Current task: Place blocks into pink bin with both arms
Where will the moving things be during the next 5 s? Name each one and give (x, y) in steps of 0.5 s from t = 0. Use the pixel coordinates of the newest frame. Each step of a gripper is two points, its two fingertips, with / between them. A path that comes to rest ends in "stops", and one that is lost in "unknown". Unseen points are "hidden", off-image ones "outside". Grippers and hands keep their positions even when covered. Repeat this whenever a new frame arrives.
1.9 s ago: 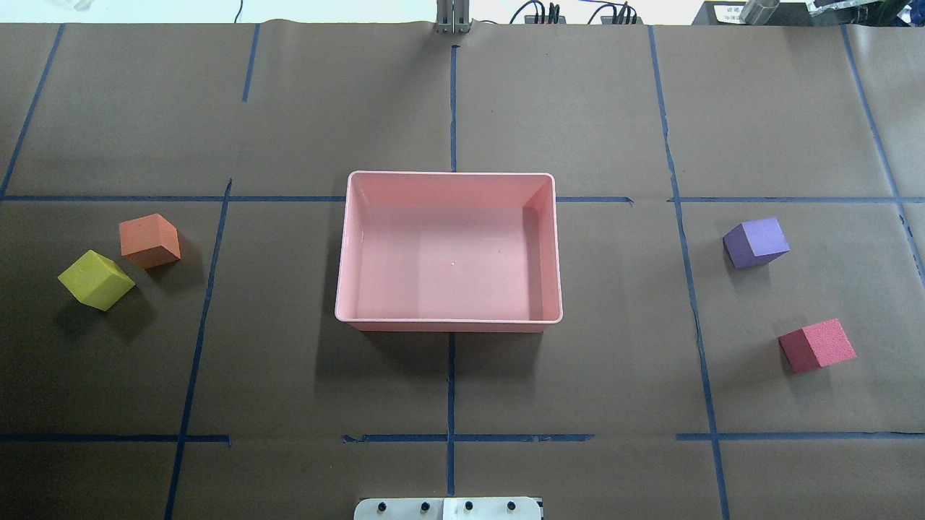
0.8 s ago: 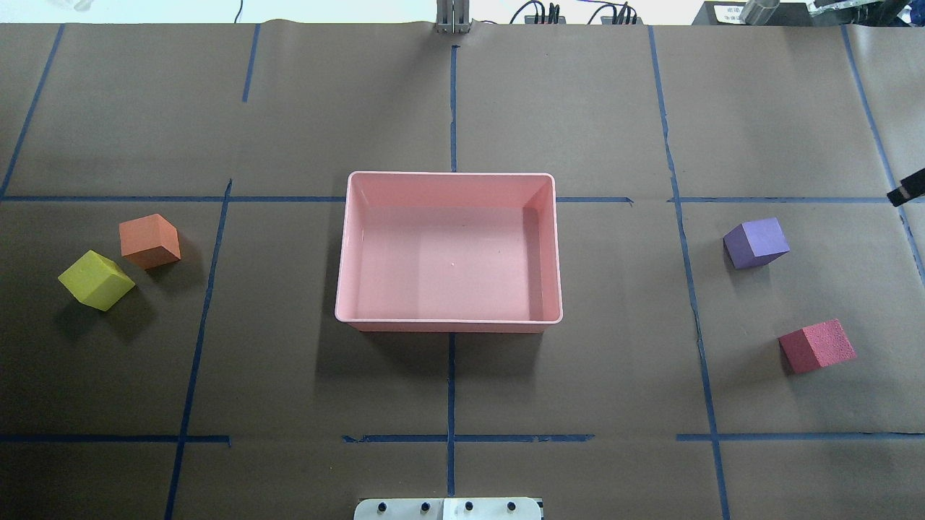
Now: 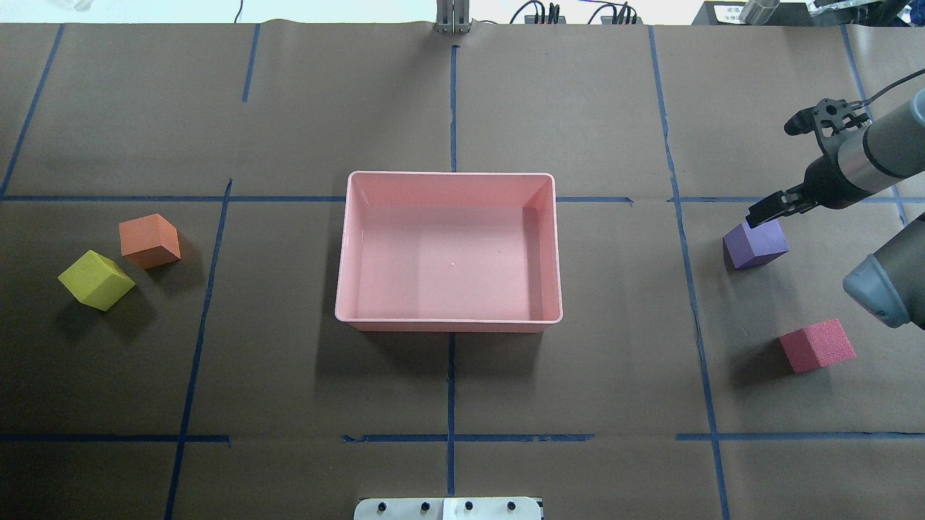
purple block: (756, 243) (756, 243) (754, 242) (725, 220) (645, 205) (558, 211) (511, 245) (476, 272) stops
robot's left gripper: outside outside outside outside outside outside outside outside (28, 224)/(86, 215) (89, 233)/(145, 220) (110, 242)/(164, 230)
robot's right gripper: (749, 223)/(795, 209) (742, 241)/(787, 227) (736, 256)/(775, 244) (713, 239)/(742, 230) (628, 199)/(661, 198) (516, 211)/(555, 218) (448, 241)/(502, 254) (468, 217)/(529, 228) (575, 165)/(634, 163) (695, 134)/(748, 118) (751, 132)/(801, 112)

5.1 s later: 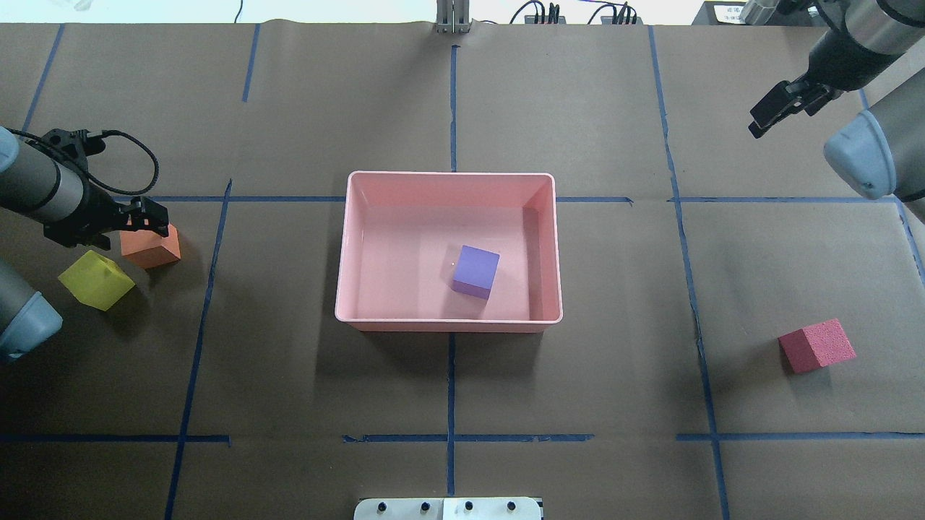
orange block: (149, 241) (168, 228) (187, 216) (220, 197) (281, 184) (327, 217) (373, 250) (393, 264) stops
red block: (817, 345) (817, 345) (817, 345) (817, 345) (817, 345) (817, 345) (817, 345) (817, 345) (817, 345) (817, 345) (773, 323)
robot's left gripper: (111, 244)/(165, 232) (123, 250)/(175, 240) (147, 242)/(181, 236) (210, 197)/(244, 191) (302, 188)/(340, 181) (362, 229)/(419, 223) (367, 238)/(428, 232) (367, 243)/(429, 238) (367, 245)/(429, 239) (364, 246)/(426, 241) (338, 257)/(400, 258)
robot's right gripper: (753, 134)/(803, 113) (761, 142)/(810, 121) (770, 152)/(820, 132) (812, 195)/(862, 173) (836, 221)/(888, 200) (833, 231)/(886, 213) (810, 277)/(860, 262) (806, 326)/(857, 314) (795, 346)/(847, 335) (793, 356)/(841, 345) (770, 347)/(802, 339)

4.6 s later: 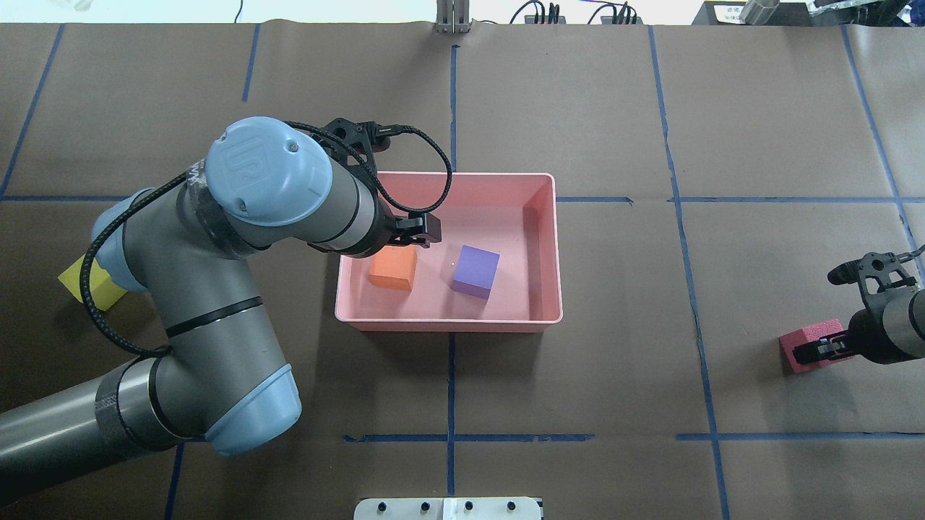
red block: (817, 345) (766, 319) (716, 293) (649, 267) (523, 267) (513, 291) stops
robot's left gripper: (363, 247)/(425, 242) (328, 257)/(390, 261) (243, 230)/(300, 253) (143, 200)/(195, 230) (81, 206)/(127, 239) (66, 218)/(107, 252) (67, 225)/(102, 258) (66, 235)/(102, 265) (79, 257)/(113, 284) (86, 274)/(119, 300) (103, 278)/(124, 295)
robot's right gripper: (793, 356)/(834, 346) (764, 344)/(796, 336) (697, 304)/(731, 298) (587, 258)/(627, 259) (496, 256)/(541, 264) (474, 257)/(535, 270) (492, 265)/(554, 277) (499, 268)/(562, 279) (506, 270)/(567, 281) stops

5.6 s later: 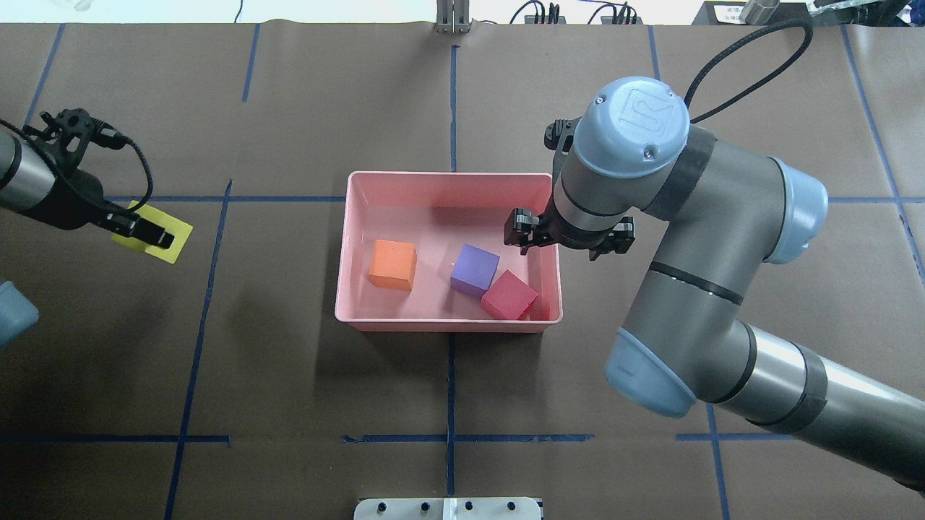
yellow block: (153, 233) (246, 190) (371, 231) (453, 240) (482, 225) stops
robot's left gripper: (146, 232)/(171, 242) (238, 194)/(270, 196) (366, 232)/(400, 232) (421, 246)/(472, 244) (362, 235)/(419, 241) (225, 189)/(277, 206) (29, 156)/(77, 180) outside outside outside outside
robot's right gripper: (526, 250)/(589, 255) (595, 214)/(656, 210) (688, 192)/(747, 178) (744, 195)/(799, 178) (793, 200)/(845, 182) (913, 223)/outside outside outside outside stops

